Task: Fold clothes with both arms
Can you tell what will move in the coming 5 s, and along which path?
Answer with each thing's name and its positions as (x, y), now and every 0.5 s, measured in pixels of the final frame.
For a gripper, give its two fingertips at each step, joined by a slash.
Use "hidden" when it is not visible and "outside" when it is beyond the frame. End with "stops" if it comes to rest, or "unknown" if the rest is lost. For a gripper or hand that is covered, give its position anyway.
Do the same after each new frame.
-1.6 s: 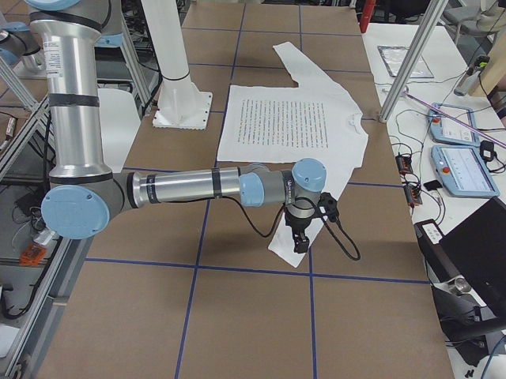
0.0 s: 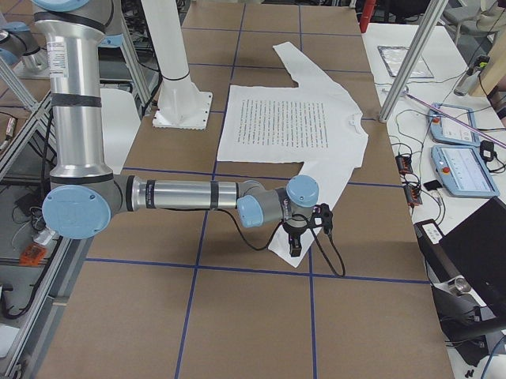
white long-sleeve printed shirt: (300, 137) (300, 137) (300, 137) (300, 137) (300, 137) (300, 137) (300, 137) (300, 135) (299, 126) (297, 121) (296, 118)
robot's right gripper: (289, 227)/(292, 252) (289, 228)/(286, 251) (280, 231)/(274, 253) (276, 237)/(269, 255) (274, 241)/(270, 253) (272, 245)/(272, 247) (275, 237)/(275, 237) (295, 200)/(295, 200) (312, 147)/(312, 147) (318, 102)/(318, 102) (310, 90)/(310, 90)

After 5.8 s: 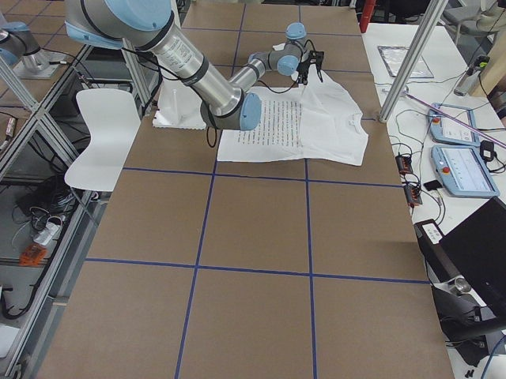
robot's left gripper: outside outside outside outside (298, 1)/(294, 6) (291, 22)/(289, 28) (285, 35)/(285, 39) (279, 43)/(279, 48) (277, 43)/(277, 48) (275, 45)/(276, 50) (276, 48)/(276, 48)
robot's right gripper: (304, 84)/(304, 84) (304, 79)/(304, 79) (306, 76)/(306, 76) (302, 72)/(301, 80) (302, 68)/(298, 83) (302, 90)/(297, 106) (299, 102)/(294, 118) stops

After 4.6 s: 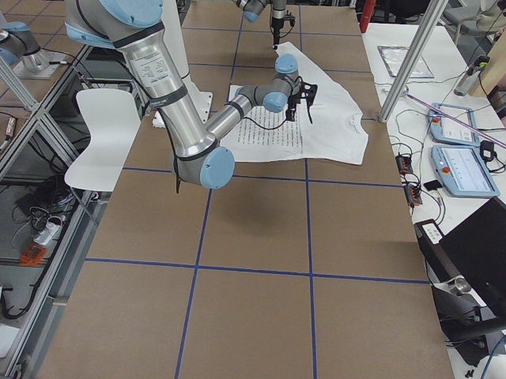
robot's left gripper: (275, 45)/(276, 50) (276, 48)/(276, 48) (278, 46)/(278, 46) (293, 50)/(293, 50) (307, 60)/(307, 60) (317, 88)/(317, 88) (310, 108)/(310, 108) (302, 118)/(302, 118) (299, 123)/(299, 124) (295, 116)/(297, 119) (282, 83)/(283, 85)
robot's right gripper: (299, 104)/(293, 121) (298, 104)/(293, 121) (298, 104)/(293, 120) (300, 106)/(295, 123) (301, 113)/(296, 130) (303, 124)/(298, 141) (301, 138)/(296, 155) (298, 148)/(294, 166) (297, 151)/(292, 169) (296, 149)/(292, 166) (284, 133)/(277, 149)

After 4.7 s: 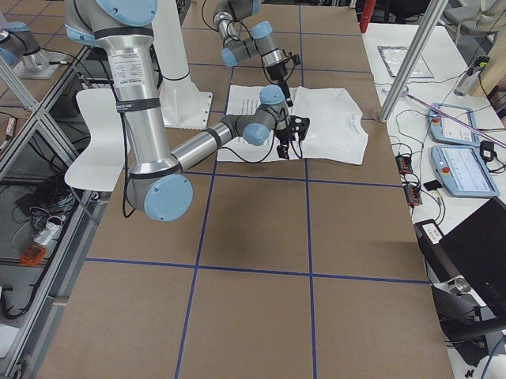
robot's left gripper: (291, 106)/(292, 109) (279, 71)/(279, 72) (279, 63)/(278, 65) (279, 64)/(278, 65) (279, 65)/(278, 66) (279, 65)/(278, 66) (279, 64)/(278, 66) (278, 64)/(278, 65) (258, 71)/(260, 74) (240, 76)/(243, 80) (238, 80)/(240, 85)
robot's right gripper: (294, 143)/(288, 160) (274, 129)/(266, 145) (250, 130)/(238, 142) (230, 146)/(219, 154) (227, 150)/(217, 158) (226, 155)/(217, 162) (222, 158)/(219, 161) (219, 155)/(219, 155) stops

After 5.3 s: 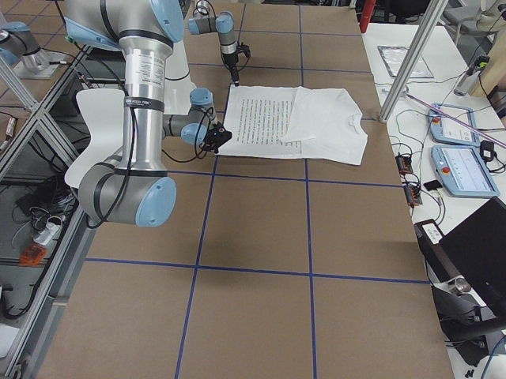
white long-sleeve printed shirt: (293, 124) (293, 124) (293, 124) (293, 124) (293, 123) (288, 121) (284, 119) (283, 118) (288, 118) (294, 118) (299, 118)
robot's left gripper: (236, 82)/(238, 87) (234, 83)/(236, 88) (233, 84)/(235, 89) (232, 87)/(232, 87) (231, 86)/(231, 86) (225, 78)/(225, 78) (221, 75)/(221, 75) (220, 73)/(220, 73) (235, 67)/(235, 67) (259, 66)/(259, 66) (281, 59)/(281, 59)
robot's right gripper: (217, 152)/(216, 153) (217, 152)/(217, 152) (217, 152)/(217, 152) (217, 152)/(216, 152) (217, 152)/(217, 153) (217, 149)/(217, 150) (218, 144)/(217, 144) (217, 135)/(217, 135) (227, 132)/(226, 133) (247, 133)/(247, 134) (273, 131)/(273, 131)

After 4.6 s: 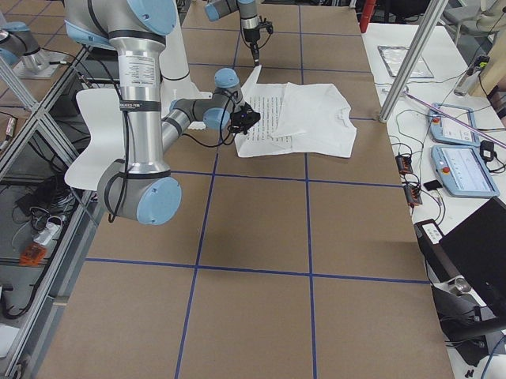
white long-sleeve printed shirt: (294, 118) (300, 118) (306, 118) (312, 118) (314, 118) (315, 118) stops
robot's left gripper: (262, 65)/(262, 65) (282, 59)/(282, 59) (295, 65)/(295, 65) (310, 67)/(310, 67) (319, 73)/(319, 73) (327, 77)/(327, 77) (330, 77)/(330, 77) (330, 77)/(330, 78) (331, 75)/(332, 77) stops
robot's right gripper: (250, 134)/(250, 134) (276, 130)/(276, 131) (301, 134)/(301, 134) (325, 136)/(325, 137) (339, 140)/(338, 141) (343, 146)/(343, 147) (344, 151)/(344, 151) (345, 149)/(344, 150) (347, 144)/(343, 148) (324, 139)/(315, 147) (294, 144)/(283, 152)

